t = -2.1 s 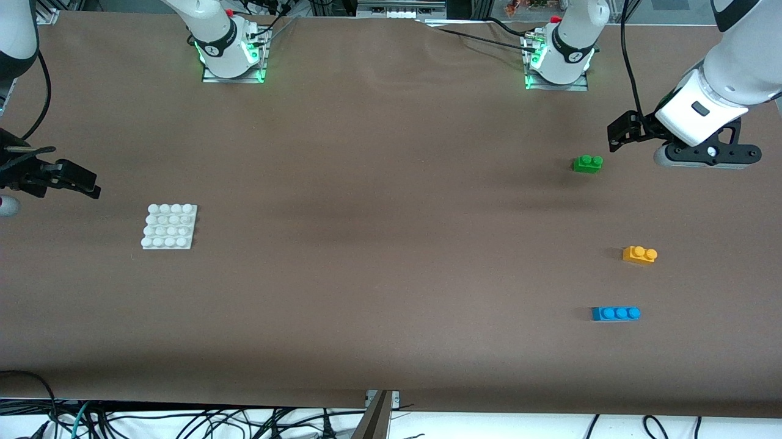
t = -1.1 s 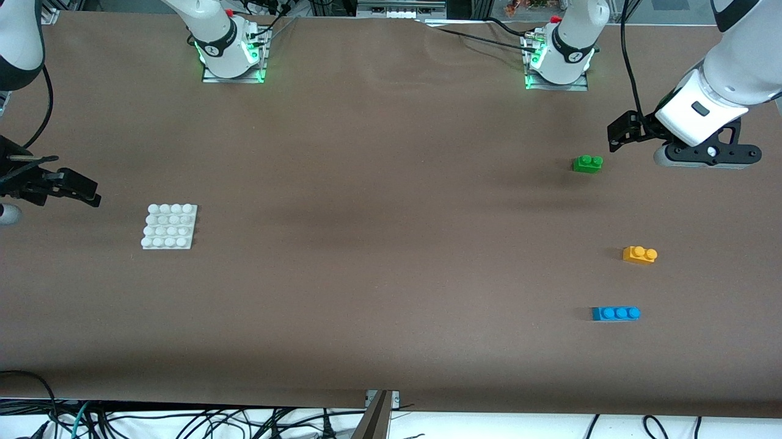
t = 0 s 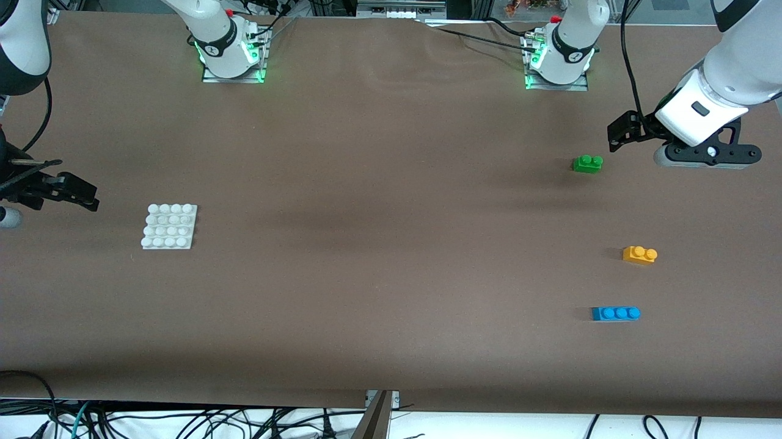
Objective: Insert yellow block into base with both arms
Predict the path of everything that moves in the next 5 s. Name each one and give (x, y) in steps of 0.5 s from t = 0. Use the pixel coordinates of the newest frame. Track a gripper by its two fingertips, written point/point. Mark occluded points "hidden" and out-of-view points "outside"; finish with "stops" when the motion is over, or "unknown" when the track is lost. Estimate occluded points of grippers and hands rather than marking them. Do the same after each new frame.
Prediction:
robot's right gripper: (43, 205)/(94, 206) (44, 205)/(95, 206) (51, 206)/(102, 206) (51, 206)/(101, 206) (51, 206)/(101, 206) (51, 206)/(102, 206) (53, 206)/(103, 207) (72, 222)/(118, 224) (102, 242)/(142, 245) (127, 233)/(162, 236) (136, 227)/(169, 230)

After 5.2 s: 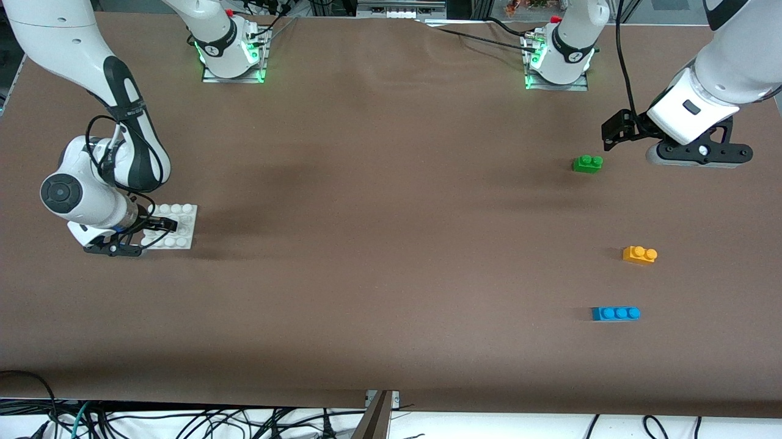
white studded base: (170, 227) (170, 227) (176, 230) (206, 236) (264, 240) (323, 245) (359, 240) (392, 232) (403, 228) stops
robot's right gripper: (138, 225)/(171, 228) (144, 222)/(176, 224) (147, 223)/(179, 226) (182, 237)/(213, 237) (245, 244)/(275, 244) (299, 245)/(331, 243) (337, 240)/(368, 240) (374, 230)/(404, 229) (381, 228)/(412, 227) (376, 236)/(408, 236) (336, 264)/(372, 261)

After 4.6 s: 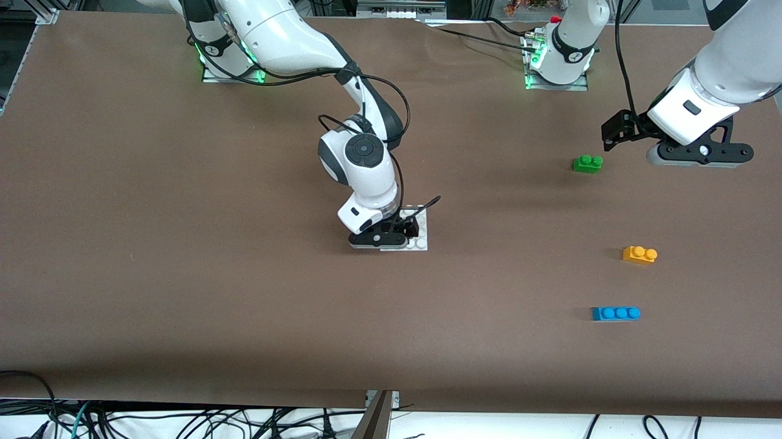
robot's left gripper: (607, 147)/(656, 148) (607, 147)/(656, 148) (613, 154)/(661, 154) (637, 171)/(685, 172) (627, 208)/(672, 216) (642, 231)/(685, 242) (650, 241)/(692, 252) (653, 245)/(693, 256) (633, 250)/(669, 260) (628, 253)/(661, 261) (623, 251)/(655, 259)
robot's right gripper: (372, 241)/(405, 241) (310, 275)/(347, 271) (227, 291)/(268, 290) (108, 280)/(156, 280) (60, 238)/(109, 239) (44, 214)/(96, 212) (22, 196)/(74, 196) (25, 197)/(78, 196) stops

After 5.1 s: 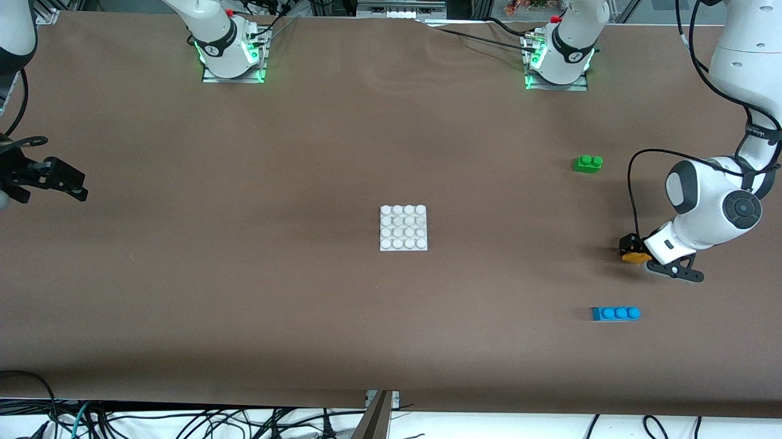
yellow block: (639, 255) (638, 257) (626, 252) (578, 243) (508, 233) (442, 225) (423, 222) (413, 220) (410, 220) stops
robot's left gripper: (623, 252)/(653, 259) (627, 256)/(651, 262) (616, 250)/(642, 257) (565, 241)/(591, 248) (495, 229)/(522, 236) (433, 220)/(459, 223) (408, 220)/(432, 219) (394, 222)/(417, 221) stops

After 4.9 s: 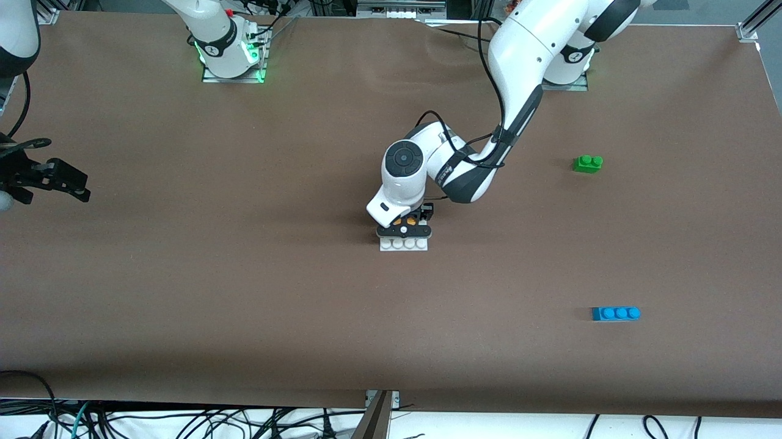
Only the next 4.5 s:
robot's left gripper: (392, 220)/(415, 220) (392, 219)/(414, 219) (389, 218)/(416, 218) (390, 217)/(422, 217) (410, 214)/(447, 210) (473, 197)/(515, 191) (578, 184)/(626, 179) (609, 148)/(658, 147) (622, 149)/(669, 150) unknown

